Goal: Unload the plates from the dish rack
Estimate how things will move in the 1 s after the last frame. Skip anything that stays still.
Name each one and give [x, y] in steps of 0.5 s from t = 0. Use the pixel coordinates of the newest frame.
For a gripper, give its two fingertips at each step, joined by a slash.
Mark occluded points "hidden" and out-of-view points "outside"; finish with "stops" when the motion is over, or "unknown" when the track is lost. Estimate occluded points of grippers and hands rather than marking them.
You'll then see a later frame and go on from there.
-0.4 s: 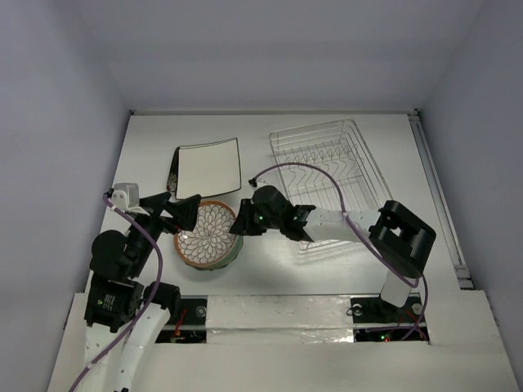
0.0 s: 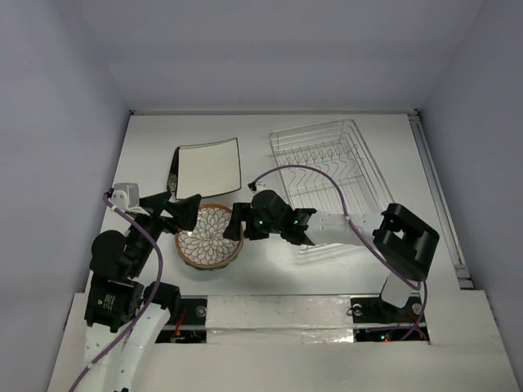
right gripper: [224, 236]/[238, 236] [266, 207]/[278, 214] [388, 185]/[392, 189]

